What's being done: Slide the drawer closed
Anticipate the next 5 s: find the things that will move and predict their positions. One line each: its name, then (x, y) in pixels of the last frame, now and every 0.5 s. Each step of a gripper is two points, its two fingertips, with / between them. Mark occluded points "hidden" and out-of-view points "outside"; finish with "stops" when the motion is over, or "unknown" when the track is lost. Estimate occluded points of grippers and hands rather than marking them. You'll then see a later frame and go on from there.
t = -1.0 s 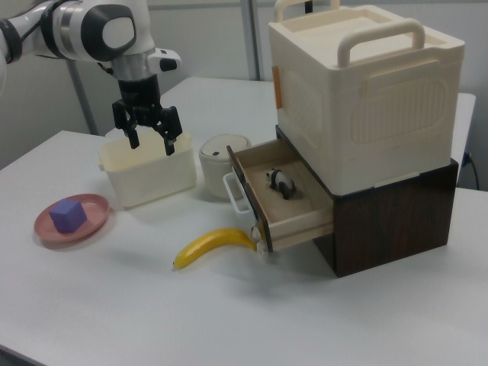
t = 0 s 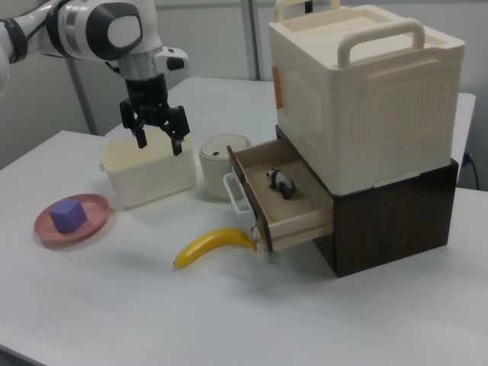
wooden drawer with white handle: (288, 191) (288, 191) (288, 191) (288, 191) (288, 191) (288, 191) (290, 190) (297, 188) (305, 186) (326, 180) (345, 175)
toy panda: (281, 183) (281, 183) (281, 183) (281, 183) (281, 183) (281, 183) (283, 183) (288, 182) (293, 181) hidden hidden
gripper: (177, 153)/(145, 147) (177, 151)/(145, 145) (176, 152)/(147, 146) (169, 154)/(158, 152) (163, 155)/(159, 152) (170, 160)/(170, 160) (188, 184)/(188, 184) (215, 199)/(215, 199) (242, 198)/(242, 198) (285, 193)/(285, 193) (289, 192)/(289, 191)

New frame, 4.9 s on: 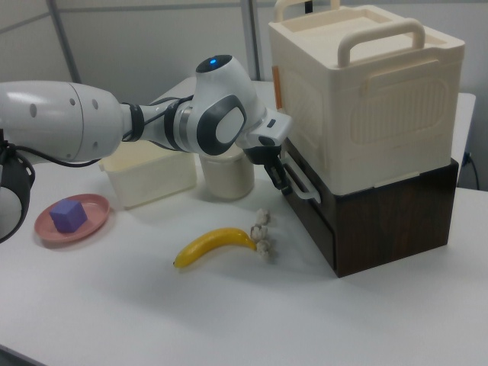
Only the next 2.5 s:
gripper: (289, 192)/(289, 192) (244, 193)/(244, 192) (188, 168)/(184, 167) (201, 153)/(169, 150) (200, 146)/(165, 144) (199, 149)/(164, 144)

